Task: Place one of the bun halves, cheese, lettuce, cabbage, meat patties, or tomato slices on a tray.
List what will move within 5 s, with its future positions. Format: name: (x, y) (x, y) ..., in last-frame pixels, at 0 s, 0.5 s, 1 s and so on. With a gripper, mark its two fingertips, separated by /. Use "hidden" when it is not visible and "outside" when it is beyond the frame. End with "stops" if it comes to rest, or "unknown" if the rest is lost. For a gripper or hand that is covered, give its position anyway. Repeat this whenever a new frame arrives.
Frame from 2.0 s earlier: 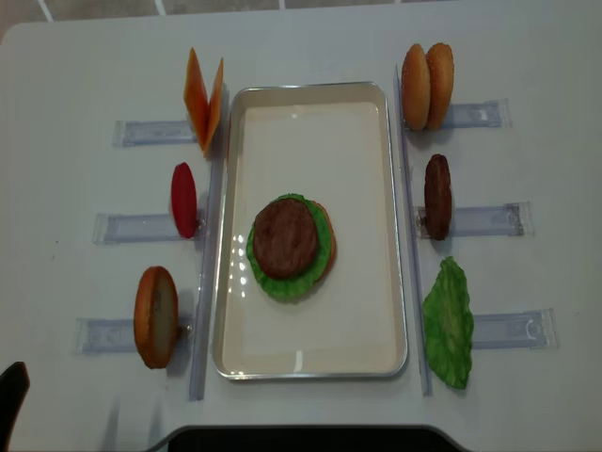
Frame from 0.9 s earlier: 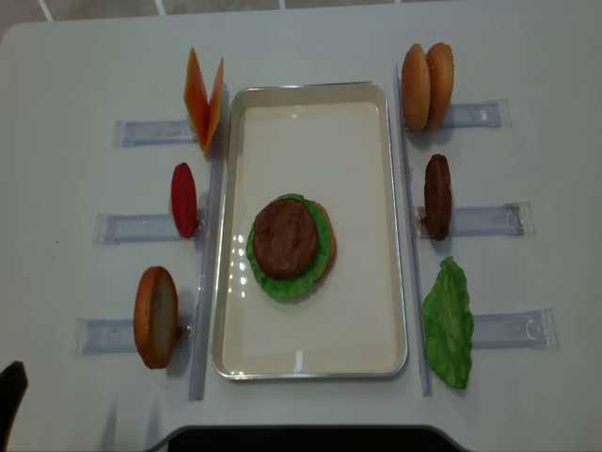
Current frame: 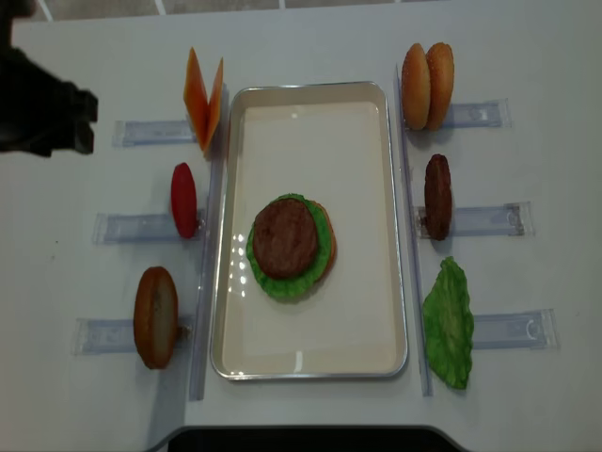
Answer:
orange cheese slice: (214, 107) (214, 107) (214, 107) (214, 107) (214, 107) (213, 107) (210, 107) (214, 102) (224, 53) (266, 133) (277, 155)
black robot gripper: (89, 153)/(47, 155) (135, 59)/(100, 65) (182, 52)/(148, 56) (207, 49)/(171, 54) (219, 66)/(185, 72) (229, 82)/(198, 86) (222, 102)/(206, 103) (222, 96)/(212, 95) (226, 46)/(218, 48) (267, 126)/(258, 129) (277, 149)/(269, 153)

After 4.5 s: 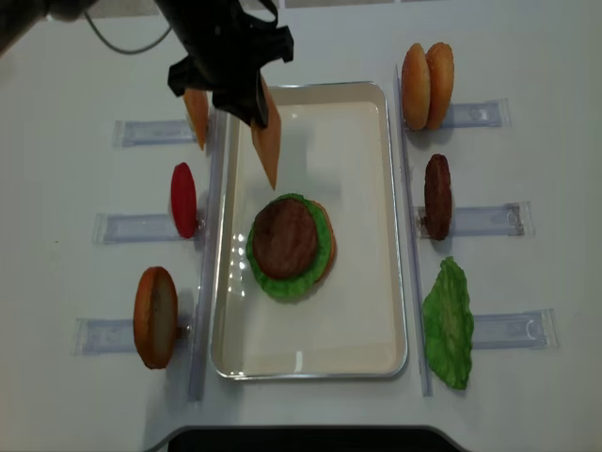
orange cheese slice: (265, 132) (277, 154) (288, 176) (296, 196) (291, 214) (291, 228) (289, 235) (281, 237) (278, 242) stops
black robot gripper: (266, 125)/(258, 128) (277, 148)/(268, 152) (287, 172)/(279, 176) (294, 194)/(287, 199) (289, 210)/(281, 216) (286, 224)/(279, 230) (288, 235)/(270, 241) (281, 230)/(243, 240) (240, 207)/(196, 217) (184, 184)/(131, 185) (137, 139)/(84, 145)

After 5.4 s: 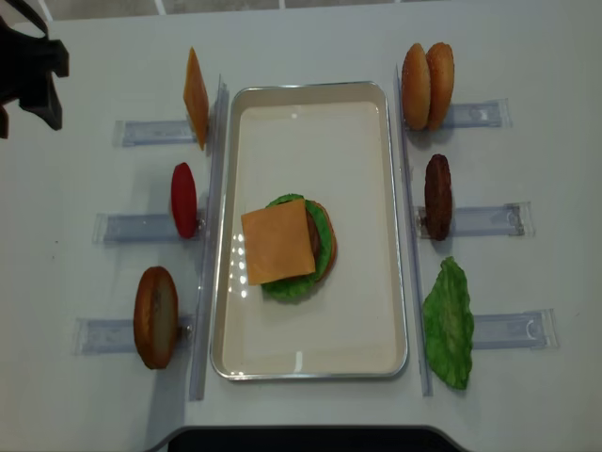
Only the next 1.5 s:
black robot gripper: (59, 129)/(5, 138) (36, 328)/(1, 334) (17, 374)/(0, 377) (7, 358)/(0, 361)

